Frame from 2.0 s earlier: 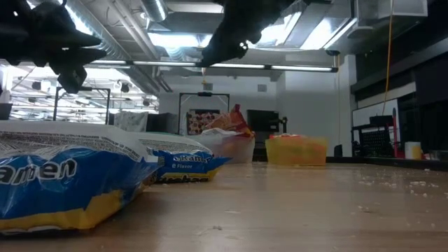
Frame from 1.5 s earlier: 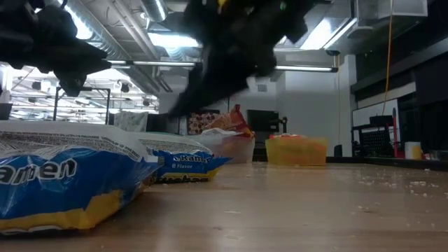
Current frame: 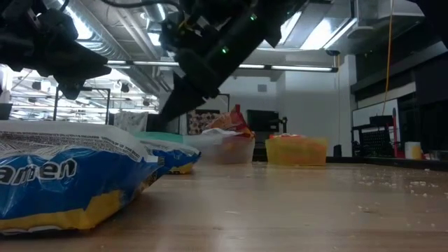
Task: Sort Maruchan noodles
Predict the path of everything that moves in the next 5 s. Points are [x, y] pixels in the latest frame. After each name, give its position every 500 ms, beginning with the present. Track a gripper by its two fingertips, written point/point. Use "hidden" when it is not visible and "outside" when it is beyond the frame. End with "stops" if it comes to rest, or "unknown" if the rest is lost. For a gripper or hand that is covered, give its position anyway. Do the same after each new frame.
blue ramen noodle packet: [150, 156] [151, 156] [151, 156] [151, 156] [147, 156] [146, 155] [146, 155] [146, 155] [149, 155] [162, 155] [174, 154]
robot's left gripper: [110, 70]/[108, 63] [110, 74]/[107, 67] [110, 74]/[107, 67] [110, 75]/[108, 68] [110, 75]/[108, 68] [108, 74]/[104, 66] [95, 62]/[91, 55] [79, 124]/[73, 121] [87, 157]/[83, 157] [112, 165]/[110, 165] [130, 164]/[129, 163]
robot's right gripper: [160, 124]/[160, 124] [200, 148]/[199, 144] [190, 152]/[190, 145] [190, 162]/[190, 156] [189, 158]/[189, 158] [182, 124]/[182, 124] [199, 102]/[200, 102] [188, 128]/[185, 126] [190, 144]/[183, 139] [185, 139]/[176, 137] [201, 157]/[189, 155]

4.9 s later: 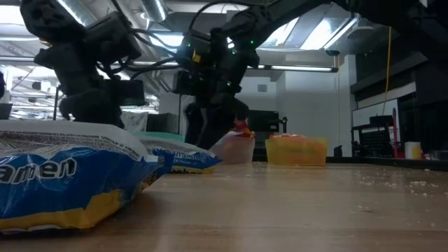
blue ramen noodle packet: [174, 155] [176, 150] [179, 145] [177, 144] [174, 142] [170, 135] [167, 126] [155, 141] [155, 141] [159, 151] [160, 155]
robot's left gripper: [124, 166]/[123, 166] [139, 160]/[139, 159] [152, 151]/[153, 151] [153, 151]/[154, 150] [152, 152]/[153, 151] [145, 137]/[146, 134] [146, 98]/[148, 94] [138, 94]/[141, 91] [117, 109]/[121, 108] [117, 111]/[120, 110] [116, 112]/[120, 111]
robot's right gripper: [199, 156]/[188, 154] [212, 159]/[199, 160] [212, 166]/[201, 171] [205, 169]/[202, 170] [201, 167]/[201, 167] [190, 142]/[190, 142] [168, 91]/[168, 91] [165, 76]/[165, 76] [154, 93]/[158, 93] [164, 113]/[166, 115] [167, 148]/[171, 145]

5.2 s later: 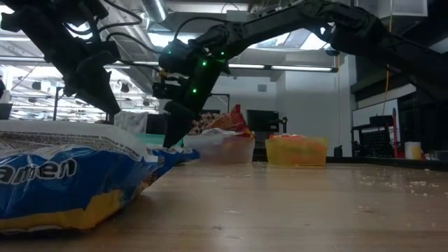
blue ramen noodle packet: [160, 155] [163, 155] [165, 154] [165, 153] [164, 154] [164, 155] [167, 155] [159, 155] [150, 154] [146, 154] [149, 154]
robot's left gripper: [116, 113]/[120, 111] [117, 112]/[120, 110] [117, 112]/[120, 110] [117, 111]/[120, 110] [117, 111]/[120, 110] [117, 111]/[120, 110] [117, 111]/[120, 110] [118, 103]/[121, 101] [122, 105]/[122, 103] [127, 130]/[128, 131] [128, 148]/[128, 151]
robot's right gripper: [166, 149]/[172, 146] [171, 150]/[173, 150] [172, 146]/[172, 146] [164, 119]/[164, 119] [144, 139]/[155, 139] [156, 165]/[163, 163] [150, 153]/[150, 153] [152, 118]/[152, 118] [148, 115]/[154, 117] [172, 96]/[177, 104] [189, 91]/[192, 101]

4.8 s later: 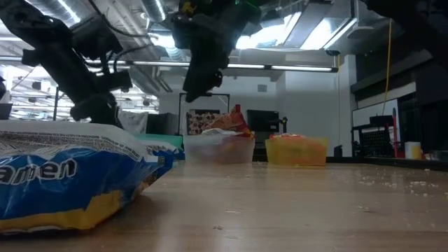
blue ramen noodle packet: [146, 154] [154, 155] [154, 153] [159, 153] [162, 151] [164, 148] [164, 148] [165, 148] [162, 147] [161, 145] [157, 140]
robot's left gripper: [128, 141]/[127, 143] [128, 154]/[128, 155] [127, 155]/[127, 155] [136, 148]/[136, 148] [144, 141]/[144, 141] [150, 134]/[150, 134] [150, 134]/[150, 134] [152, 132]/[152, 132] [157, 127]/[157, 127] [159, 124]/[159, 124] [162, 120]/[162, 120]
robot's right gripper: [186, 90]/[189, 100] [191, 91]/[193, 102] [209, 56]/[212, 63] outside [243, 41]/[244, 52] [189, 80]/[194, 90] [157, 104]/[172, 111] [159, 133]/[176, 134] [164, 142]/[179, 142] [171, 143]/[172, 143] [165, 138]/[165, 138]

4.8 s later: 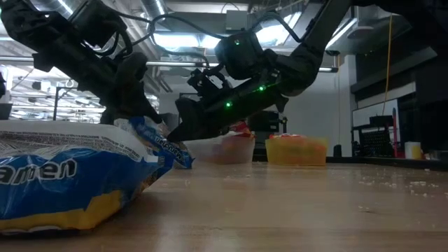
blue ramen noodle packet: [160, 143] [153, 135] [152, 115] [148, 117] [146, 123] [147, 133] [148, 147] stops
robot's left gripper: [161, 121]/[161, 121] [163, 113]/[164, 113] [162, 89]/[162, 89] [153, 88]/[153, 88] [139, 108]/[139, 108] [125, 118]/[126, 118] [120, 118]/[126, 117] [143, 84]/[144, 78] [137, 64]/[136, 56] [128, 76]/[127, 68] [125, 90]/[128, 85]
robot's right gripper: [170, 141]/[170, 141] [158, 128]/[158, 128] [151, 100]/[151, 100] [156, 80]/[156, 80] [146, 98]/[146, 98] [147, 105]/[149, 105] [143, 111]/[150, 114] [143, 84]/[145, 92] [73, 67]/[78, 71] [39, 73]/[54, 81] [78, 103]/[89, 105]

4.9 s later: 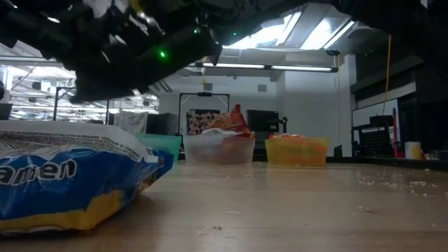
robot's left gripper: [128, 82]/[128, 74] [113, 105]/[117, 101] [122, 60]/[125, 54] [115, 3]/outside [115, 4]/outside [114, 6]/[116, 0] [113, 11]/[114, 5] stops
robot's right gripper: [63, 97]/[76, 100] [138, 47]/[139, 57] outside outside outside outside/[5, 123] [6, 149]/[19, 150] [27, 153]/[27, 153] [70, 97]/[70, 97] [75, 67]/[78, 70] [62, 136]/[81, 137]

